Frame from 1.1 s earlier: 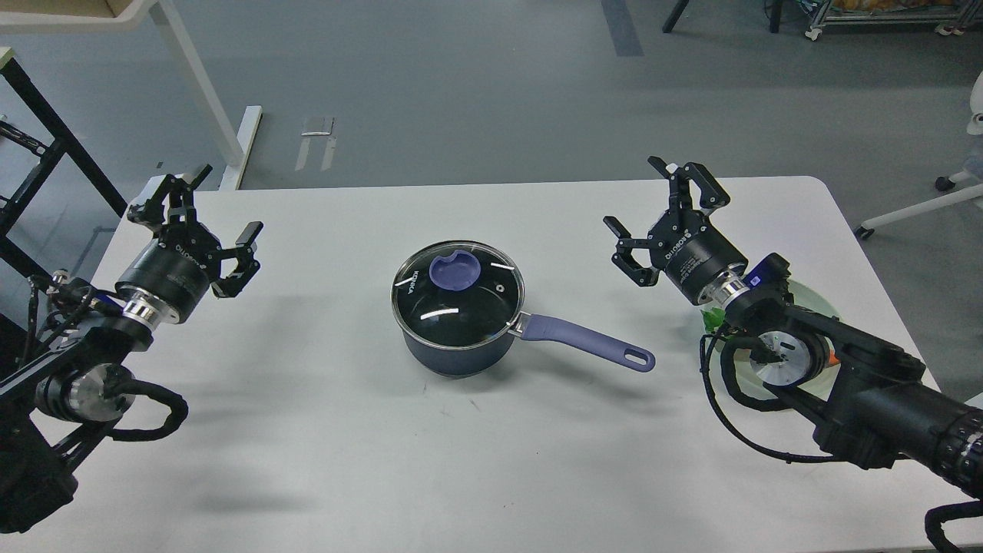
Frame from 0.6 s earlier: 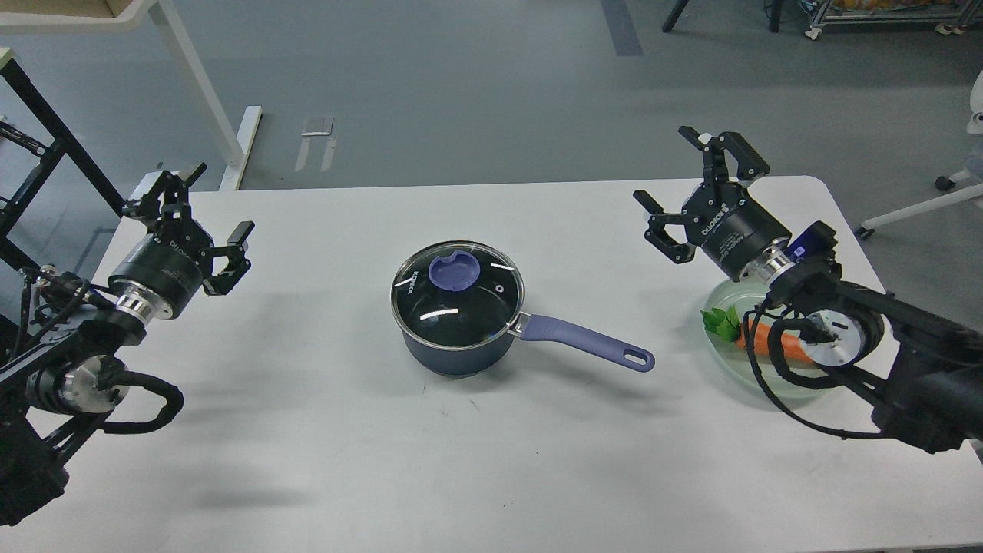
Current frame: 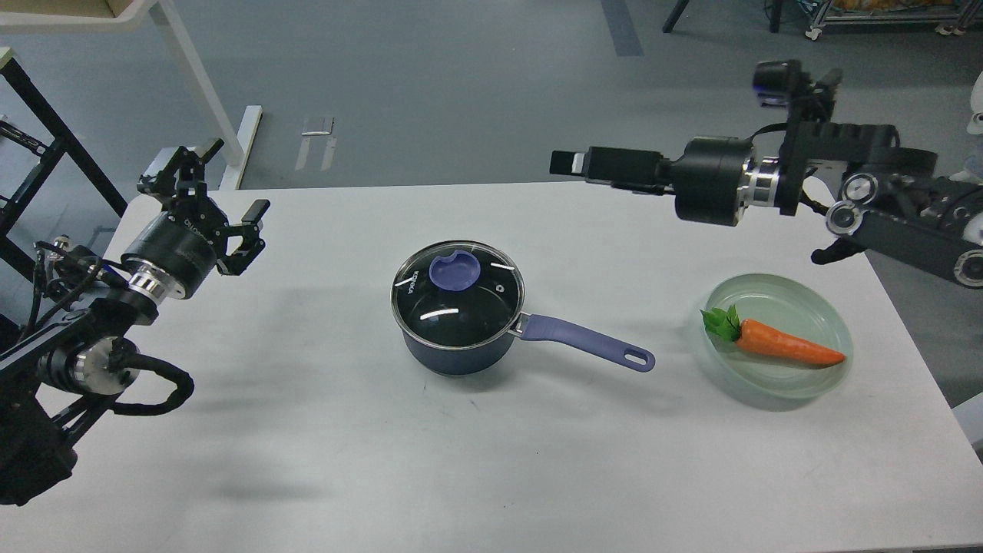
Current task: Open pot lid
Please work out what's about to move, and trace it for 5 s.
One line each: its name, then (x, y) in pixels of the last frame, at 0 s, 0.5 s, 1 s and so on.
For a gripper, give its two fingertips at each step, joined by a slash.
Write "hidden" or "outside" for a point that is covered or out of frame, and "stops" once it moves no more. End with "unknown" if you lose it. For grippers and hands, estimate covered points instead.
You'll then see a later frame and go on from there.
glass lid with blue knob: (458, 295) (458, 295) (458, 295) (458, 295) (459, 296) (461, 296) (458, 298) (456, 298) (454, 296) (437, 280) (335, 310)
robot's left gripper: (219, 144)/(262, 199) (232, 140)/(273, 196) (242, 138)/(282, 194) (251, 137)/(290, 194) (305, 139)/(325, 193) (479, 243)/(442, 205) (495, 291)/(468, 234) (481, 305)/(454, 252) (472, 289)/(461, 268) (455, 256)/(446, 242) (296, 259)/(284, 245)
robot's right gripper: (556, 159)/(589, 171) (545, 336)/(571, 289) (562, 373)/(581, 330) (572, 361)/(581, 340) stops

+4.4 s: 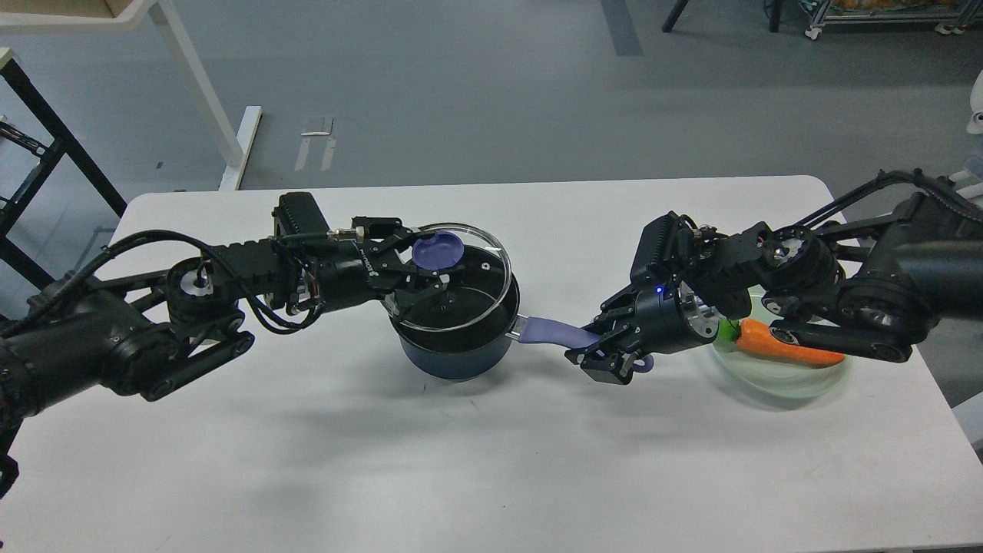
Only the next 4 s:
glass lid with blue knob: (447, 276) (346, 307) (250, 337) (246, 351) (242, 361) stops
robot's left gripper: (459, 263)/(450, 249) (309, 250)/(298, 236) (260, 322)/(247, 308) (260, 351)/(242, 331) (265, 373)/(226, 332) (249, 243)/(199, 222) (239, 183)/(196, 189) (180, 103)/(192, 163) (215, 130)/(249, 189)
robot's right gripper: (571, 358)/(577, 342) (572, 358)/(578, 342) (571, 356)/(577, 340) (569, 356)/(576, 339) (567, 356)/(574, 340) (566, 365)/(579, 331) (557, 336)/(582, 288) (580, 72)/(600, 115) (635, 76)/(599, 136)

